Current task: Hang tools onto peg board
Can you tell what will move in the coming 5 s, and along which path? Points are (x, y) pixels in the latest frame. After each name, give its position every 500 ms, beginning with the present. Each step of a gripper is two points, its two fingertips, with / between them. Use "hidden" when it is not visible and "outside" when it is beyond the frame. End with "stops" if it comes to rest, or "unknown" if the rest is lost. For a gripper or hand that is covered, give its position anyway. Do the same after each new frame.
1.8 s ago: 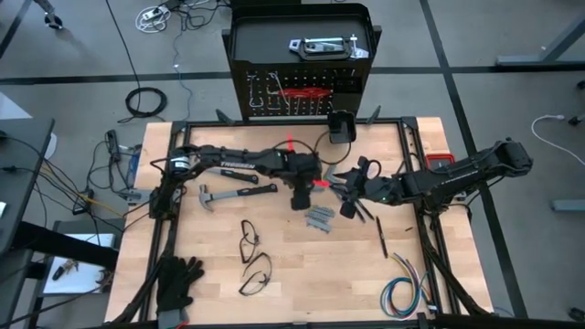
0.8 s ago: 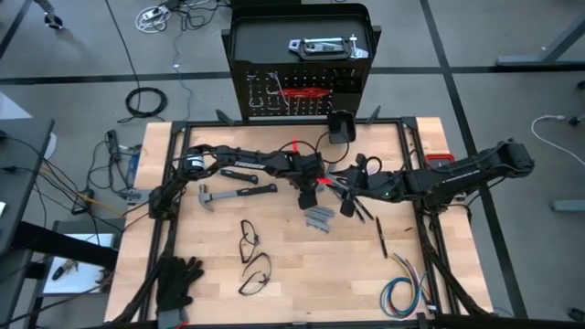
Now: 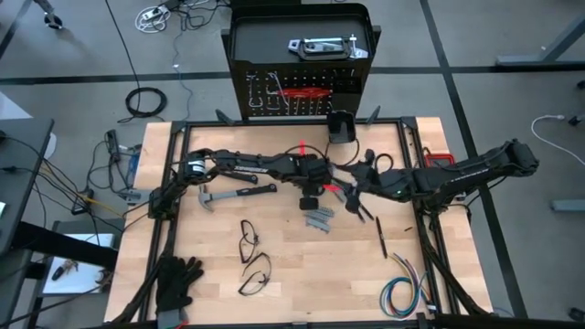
grey wall anchor: hidden hidden hidden (335, 189) (335, 189) hidden hidden hidden (328, 200) stops
robot's left gripper: (316, 184)/(316, 186) (340, 154)/(340, 157) (339, 126)/(341, 128) (336, 127)/(342, 139) (335, 146)/(337, 159) (330, 180)/(328, 193) (340, 179)/(338, 191) (329, 182)/(328, 191) (329, 192)/(329, 193) (328, 195)/(328, 195) (331, 189)/(329, 197)
robot's right gripper: (332, 177)/(336, 167) (348, 168)/(354, 158) (348, 170)/(354, 160) (348, 170)/(354, 160) (349, 171)/(355, 161) (346, 175)/(351, 165) stops

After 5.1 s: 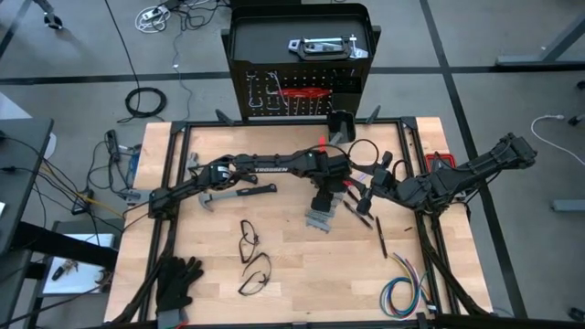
robot's left gripper: (333, 188)/(331, 197) (323, 192)/(321, 200) (322, 192)/(322, 194) (335, 174)/(335, 177) (347, 155)/(347, 158) (347, 141)/(347, 143) (345, 128)/(346, 130) (341, 120)/(344, 130) (346, 127)/(347, 138) (344, 135)/(345, 146) (338, 161)/(337, 173)
robot's right gripper: (345, 177)/(350, 167) (345, 177)/(350, 167) (345, 177)/(350, 167) (347, 173)/(353, 164) (359, 171)/(366, 162) (374, 175)/(381, 165) (374, 171)/(381, 162) (372, 171)/(379, 162) (372, 171)/(378, 162) (372, 171)/(378, 162) (369, 177)/(375, 168)

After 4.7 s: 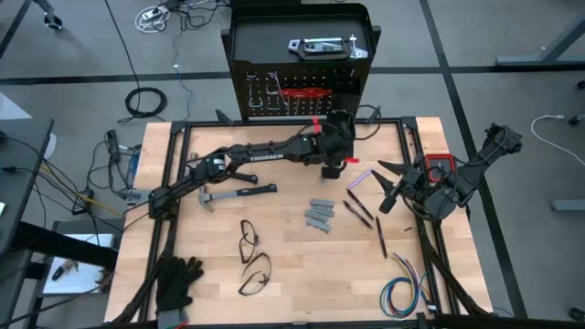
grey wall anchor: (318, 225) (318, 225) (318, 225) (318, 225) (318, 225) (318, 226) (320, 215) (328, 187) hidden hidden hidden
robot's left gripper: (339, 142)/(339, 153) (337, 177)/(336, 189) (327, 195)/(326, 205) (303, 180)/(306, 189) (301, 190)/(303, 200) (299, 201)/(300, 211) (298, 200)/(300, 210) (298, 200)/(300, 210) (295, 197)/(298, 206) stops
robot's right gripper: (372, 171)/(378, 162) (368, 180)/(373, 170) (355, 191)/(359, 181) (328, 216)/(330, 207) (323, 234)/(326, 222) (326, 233)/(330, 222) (326, 231)/(327, 226) (334, 200)/(337, 195) (347, 141)/(351, 137) (342, 138)/(347, 133) (342, 139)/(350, 132)

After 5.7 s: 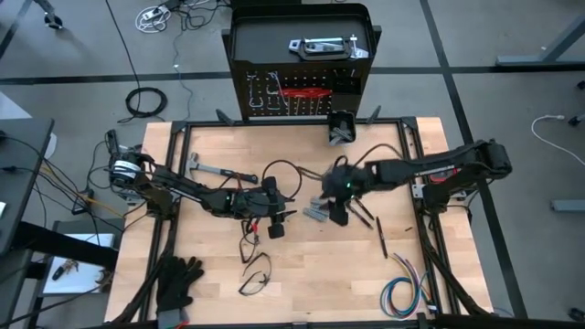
grey wall anchor: (323, 211) (323, 211) (323, 211) (318, 212) hidden hidden hidden hidden hidden hidden (347, 130)
grey wall anchor: (322, 203) (322, 203) (322, 203) hidden hidden hidden hidden hidden hidden hidden (340, 134)
robot's right gripper: (319, 210)/(320, 201) (332, 221)/(335, 209) (329, 221)/(332, 200) (329, 221)/(330, 209) (329, 212)/(329, 207) (349, 169)/(351, 164) (349, 139)/(352, 135) (345, 141)/(352, 132) (343, 143)/(351, 133) (334, 187)/(334, 174) (327, 184)/(325, 170)

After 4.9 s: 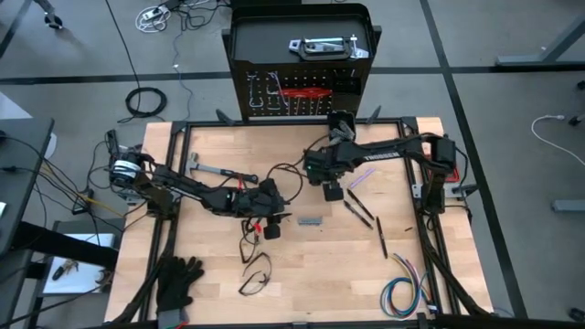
robot's left gripper: (289, 204)/(290, 213) (292, 209)/(292, 219) (291, 213)/(292, 222) (290, 213)/(291, 222) (291, 213)/(291, 222) (290, 212)/(291, 222) (277, 197)/(279, 207) (263, 184)/(267, 192) (257, 177)/(262, 185) stops
robot's right gripper: (327, 186)/(325, 172) (329, 183)/(327, 170) (328, 180)/(327, 177) (331, 166)/(331, 166) (330, 173)/(331, 168) (329, 193)/(330, 189) (315, 221)/(315, 208) (315, 226)/(315, 209) (318, 226)/(317, 220) (317, 214)/(317, 208) (340, 146)/(343, 141)

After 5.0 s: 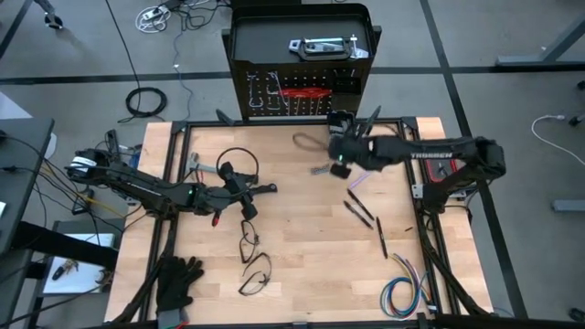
robot's right gripper: (340, 146)/(343, 141) (341, 132)/(347, 123) (325, 156)/(330, 144) (317, 182)/(318, 169) (319, 179)/(318, 165) (319, 183)/(318, 178) (321, 172)/(321, 172) (326, 189)/(327, 180) (322, 190)/(323, 180) (324, 187)/(325, 182) (332, 159)/(333, 154)

